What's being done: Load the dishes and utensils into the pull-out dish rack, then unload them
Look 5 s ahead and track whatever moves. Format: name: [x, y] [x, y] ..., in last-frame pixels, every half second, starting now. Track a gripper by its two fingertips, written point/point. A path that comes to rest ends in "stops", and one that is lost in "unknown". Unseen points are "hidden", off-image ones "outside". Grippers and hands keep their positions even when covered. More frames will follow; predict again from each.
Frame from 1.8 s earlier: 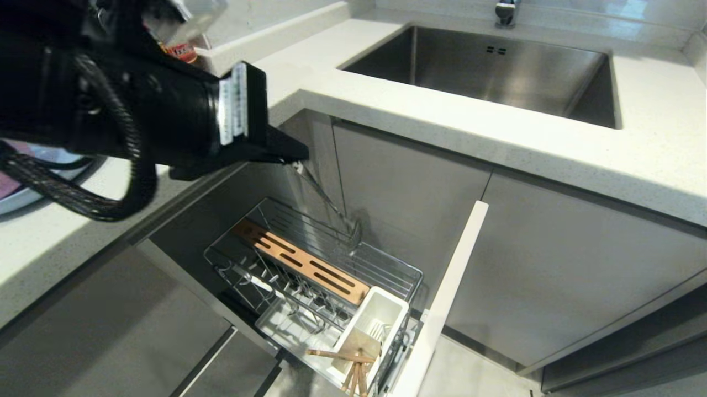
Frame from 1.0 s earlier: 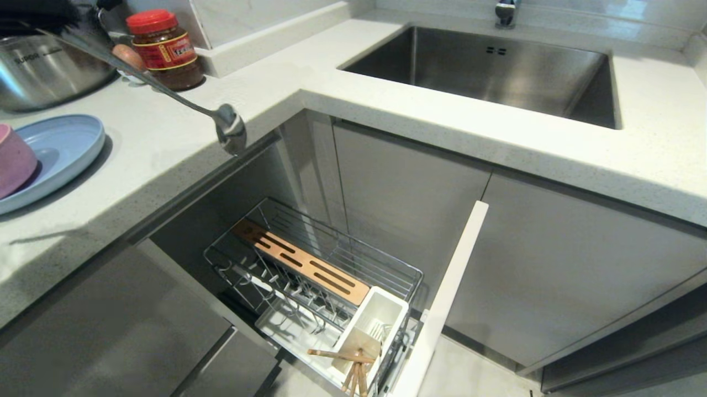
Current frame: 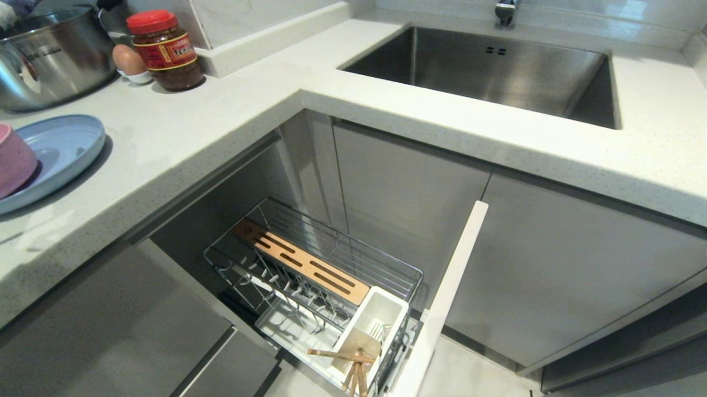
metal spoon: [13, 53] [40, 61] [40, 77] [34, 103] [25, 117] [15, 116] [8, 112] [18, 128] [22, 138] [25, 141] [32, 148]
robot's left gripper: outside outside outside [10, 55]/[13, 54] outside outside outside outside outside outside outside

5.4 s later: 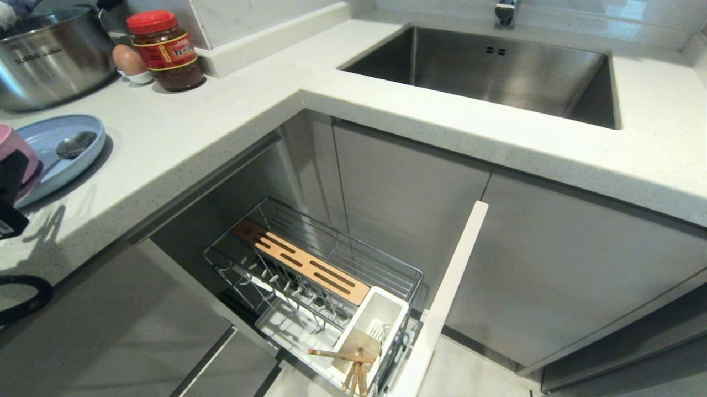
robot's left gripper: outside/[11, 155] outside outside outside [142, 51]/[143, 50] [258, 162]/[260, 162] [299, 258]/[300, 258] [306, 306]/[341, 306] [285, 338]/[337, 350] [282, 356]/[338, 372] [280, 367]/[336, 384]

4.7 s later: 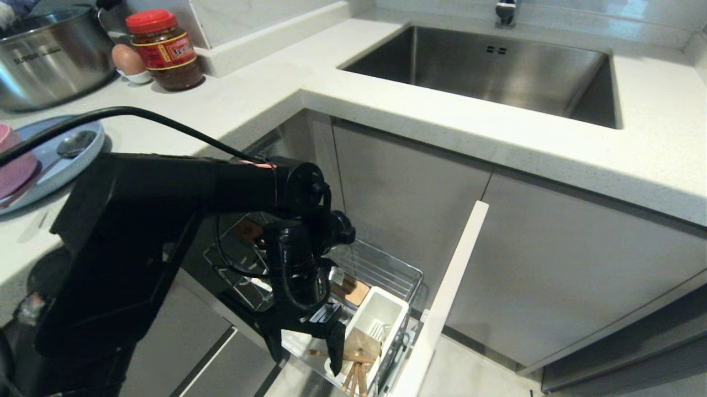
robot's left gripper: [281, 359]/[337, 374] [282, 369]/[337, 387] [289, 371]/[345, 387] [289, 371]/[345, 387] [300, 363]/[356, 374] [298, 363]/[354, 374] [290, 362]/[345, 375] [295, 361]/[350, 372] [302, 361]/[345, 369] [324, 365]/[326, 365] [324, 364]/[327, 365]

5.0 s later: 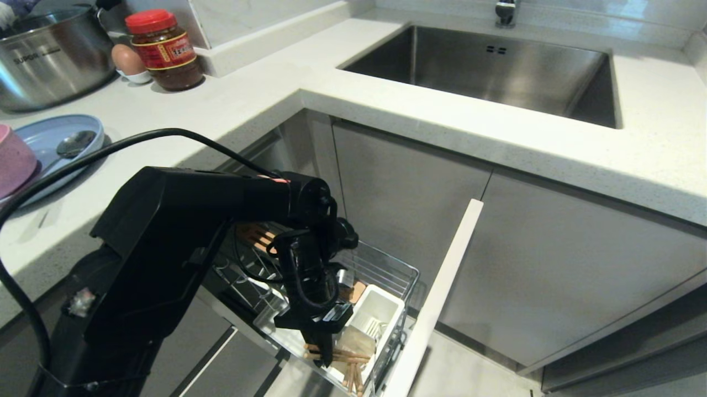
wooden chopstick: [338, 353] [326, 349] [315, 333] [293, 313] [237, 286] [177, 264] hidden hidden hidden [3, 78] [8, 120]
robot's left gripper: [324, 364]/[327, 365] [309, 363]/[312, 364] [298, 348]/[301, 348] [275, 327]/[278, 328] [225, 314]/[227, 315] [118, 262]/[120, 263] outside outside outside outside outside

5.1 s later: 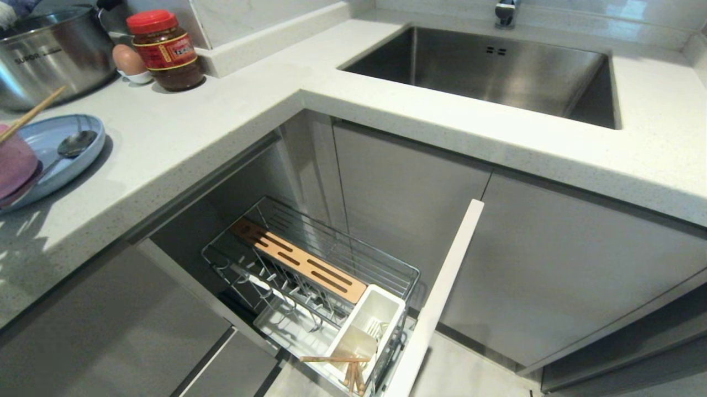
wooden chopstick: [9, 131] [11, 147] [15, 154] [20, 161] [24, 167] [25, 167] [25, 167] [25, 167] hidden hidden hidden
robot's left gripper: outside outside outside outside/[3, 187] outside/[19, 182] outside outside outside [194, 202]/[195, 201] [254, 296]/[255, 296] [269, 353]/[305, 355]

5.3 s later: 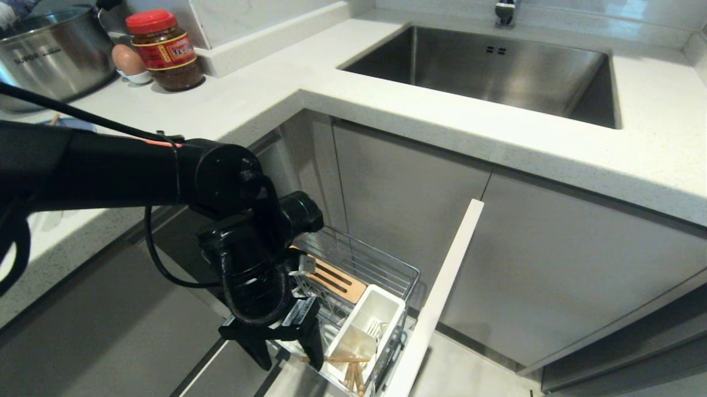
wooden chopstick: [335, 360] [335, 360] [335, 360] [335, 360] [335, 360] [334, 360] [319, 362] [302, 352] [284, 323] [194, 258] [80, 147]
robot's left gripper: [271, 364]/[319, 367] [266, 375]/[321, 381] [270, 377]/[329, 379] [272, 379]/[332, 380] [297, 380]/[323, 379] [312, 379]/[316, 379] [294, 387]/[298, 387] outside [232, 379]/[236, 380] [130, 330]/[132, 332] outside/[0, 250]

